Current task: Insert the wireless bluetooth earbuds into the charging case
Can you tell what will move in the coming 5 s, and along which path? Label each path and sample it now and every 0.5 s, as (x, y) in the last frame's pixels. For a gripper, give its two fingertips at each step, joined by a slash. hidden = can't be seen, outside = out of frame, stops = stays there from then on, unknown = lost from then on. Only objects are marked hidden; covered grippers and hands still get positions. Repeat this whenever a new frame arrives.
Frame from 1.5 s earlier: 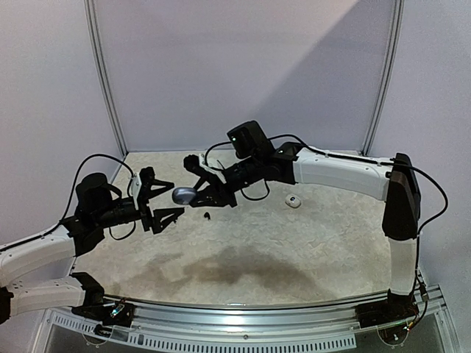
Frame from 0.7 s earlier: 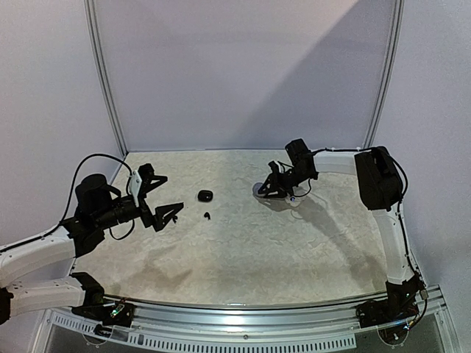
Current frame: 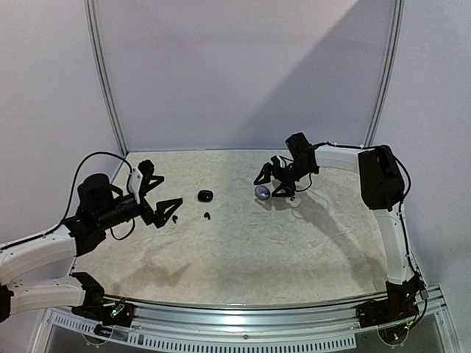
black charging case: (205, 196) (205, 196) (205, 196) (205, 196) (205, 196) (204, 196) (187, 172) (175, 173) (175, 177) (171, 181) (169, 184)
robot's left gripper: (164, 179)/(182, 201) (174, 176)/(189, 195) (197, 176)/(208, 190) (189, 196)/(210, 202) (196, 195)/(210, 199) (196, 196)/(209, 200) (169, 154)/(179, 167) (175, 166)/(187, 184) (167, 168)/(181, 185) (164, 170)/(179, 186) (158, 171)/(178, 193)
robot's right gripper: (256, 183)/(273, 194) (262, 153)/(284, 150) (266, 168)/(287, 159) (263, 163)/(284, 155) (261, 162)/(282, 154) (261, 163)/(283, 154) (247, 144)/(263, 139) (196, 157)/(207, 149) (178, 170)/(186, 162) (169, 180)/(173, 175) (171, 184)/(173, 180)

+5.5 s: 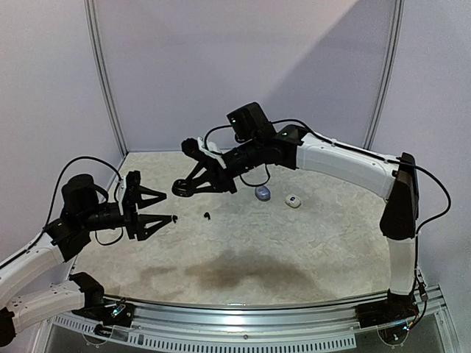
black charging case: (183, 188) (177, 201) (178, 201) (179, 201) (179, 202) (180, 201) (178, 200) (176, 199) (173, 198) (160, 192) (155, 192)
robot's left gripper: (165, 196)/(171, 218) (168, 202)/(170, 216) (171, 203)/(172, 214) (173, 202)/(174, 215) (176, 204)/(177, 214) (177, 204)/(178, 212) (175, 201)/(177, 209) (175, 208)/(177, 216) (171, 205)/(174, 210) (154, 196)/(158, 198) (153, 198)/(157, 200)
robot's right gripper: (187, 192)/(186, 185) (182, 204)/(180, 197) (183, 205)/(180, 198) (182, 205)/(180, 198) (183, 206)/(181, 199) (183, 208)/(180, 194) (180, 203)/(180, 186) (178, 195)/(179, 179) (176, 183)/(178, 167) (186, 151)/(199, 144) (198, 203)/(209, 196)

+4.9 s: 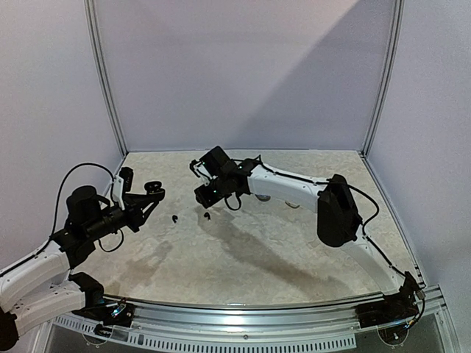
black earbud: (208, 215) (208, 215) hidden hidden hidden hidden hidden (213, 225) (213, 225) hidden hidden
robot's right gripper: (198, 200)/(209, 192) (203, 209)/(209, 204) (202, 215)/(206, 212) (200, 225)/(206, 218) (205, 227)/(209, 219) (211, 228)/(216, 220) (214, 233)/(218, 225) (210, 219)/(220, 210) (207, 220)/(215, 212) (209, 223)/(214, 218) (210, 224)/(214, 220)

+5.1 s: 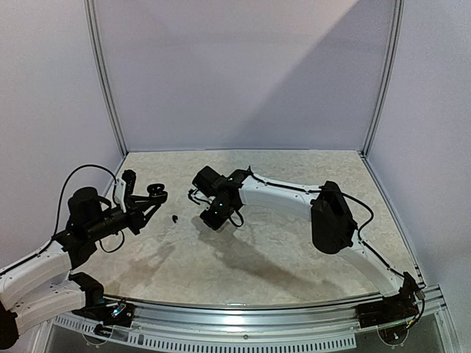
black charging case: (157, 194) (157, 194) (157, 194) (157, 194) (157, 194) (155, 191) (151, 185) (147, 179) (146, 177) stops
robot's left gripper: (155, 200)/(159, 203) (155, 200)/(159, 203) (155, 200)/(159, 203) (155, 200)/(159, 203) (155, 200)/(159, 203) (153, 196)/(157, 200) (147, 188)/(151, 193) (146, 184)/(150, 190) stops
robot's right gripper: (210, 225)/(214, 220) (209, 226)/(215, 220) (209, 228)/(214, 222) (211, 227)/(216, 222) (212, 227)/(215, 224) (196, 198)/(199, 195) (155, 152)/(157, 148) (154, 166)/(156, 161) (149, 161)/(151, 156) (148, 170)/(149, 165) (149, 168)/(150, 163)

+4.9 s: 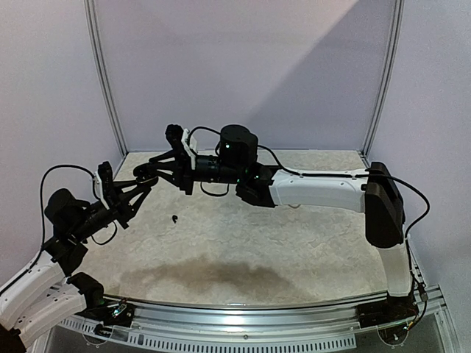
black charging case: (146, 175) (146, 174) (146, 174) (145, 173) (144, 172) (145, 173) (148, 177) (150, 180) (151, 182) stops
black earbud: (149, 166) (149, 165) (149, 165) (149, 166) (148, 167) (148, 169) (149, 175) (151, 179) (154, 174) (181, 159) (220, 206)
robot's left gripper: (146, 182)/(149, 187) (146, 180)/(149, 185) (145, 180)/(149, 185) (145, 179)/(149, 183) (144, 178)/(148, 183) (144, 179)/(148, 183) (148, 183)/(152, 187) (151, 186)/(154, 191) (150, 187)/(154, 191) (151, 189)/(155, 193) (151, 191)/(155, 196)
robot's right gripper: (149, 168)/(150, 163) (148, 167)/(150, 162) (148, 169)/(150, 163) (148, 171)/(151, 164) (148, 172)/(151, 165) (147, 176)/(149, 167) (146, 183)/(147, 173) (146, 185)/(147, 179) (147, 181)/(148, 176) (180, 156)/(182, 153) (236, 232)/(239, 231)

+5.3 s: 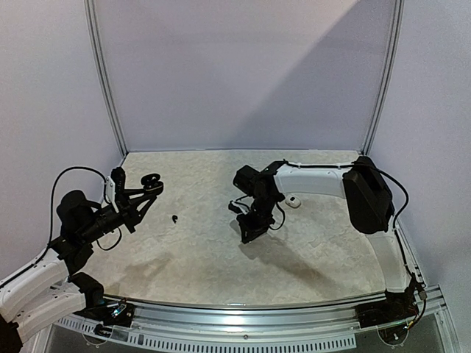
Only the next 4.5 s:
black charging case: (152, 185) (152, 185) (152, 185) (153, 186) (153, 186) (153, 186) (153, 186) (150, 183) (145, 178) (145, 178)
black earbud: (247, 240) (252, 240) (252, 240) (252, 240) (252, 240) (252, 240) (247, 234) (203, 171) (149, 157) (147, 166)
robot's right gripper: (245, 241)/(249, 240) (250, 240)/(256, 237) (249, 234)/(260, 228) (246, 233)/(259, 225) (249, 241)/(257, 235) (248, 243)/(254, 237) (248, 238)/(251, 236) (202, 172)/(205, 169) (148, 153)/(150, 149) (146, 167)/(147, 162)

